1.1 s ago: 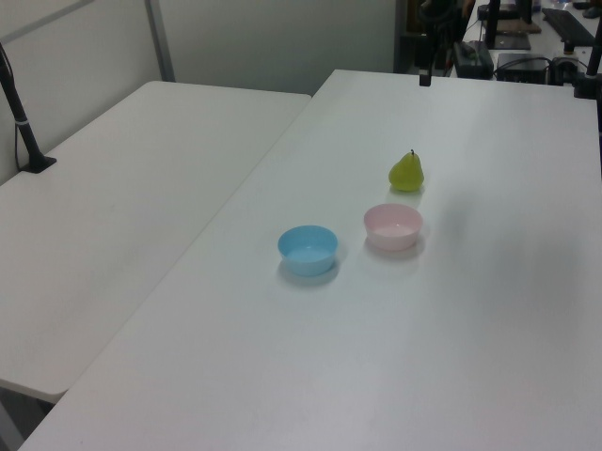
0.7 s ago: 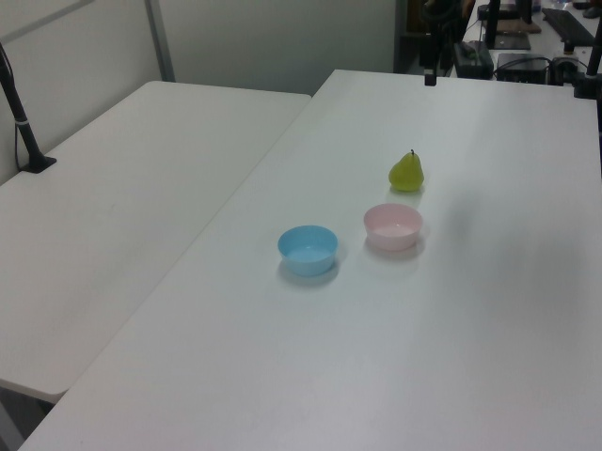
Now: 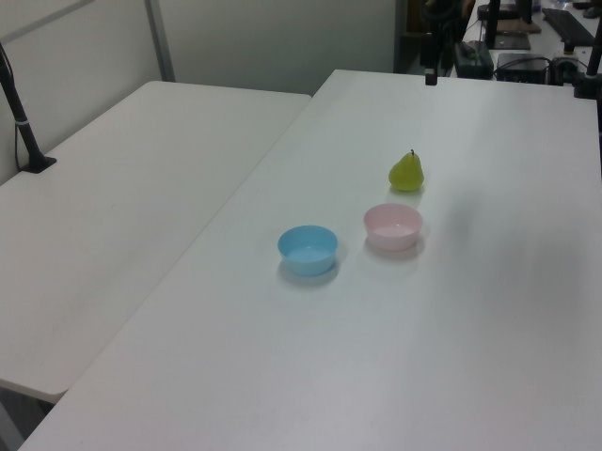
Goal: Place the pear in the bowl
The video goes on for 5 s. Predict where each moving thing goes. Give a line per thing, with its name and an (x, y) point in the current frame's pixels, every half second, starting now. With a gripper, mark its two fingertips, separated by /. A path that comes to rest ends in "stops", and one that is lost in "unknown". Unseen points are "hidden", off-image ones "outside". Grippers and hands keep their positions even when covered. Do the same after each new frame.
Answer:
green pear: (406, 174) (406, 174) (406, 174) (408, 173) (407, 170) (403, 134) (404, 113) (391, 148) (394, 188) (396, 219) (395, 223)
gripper: (446, 70)/(432, 86) (433, 102)/(418, 119) (424, 134)/(411, 153) (421, 161)/(410, 182) (415, 168)/(407, 183) (412, 131)/(404, 145) (412, 109)/(403, 122) (399, 147)/(392, 163) (406, 199)/(402, 217) (404, 207)/(399, 231) (405, 174)/(397, 197)

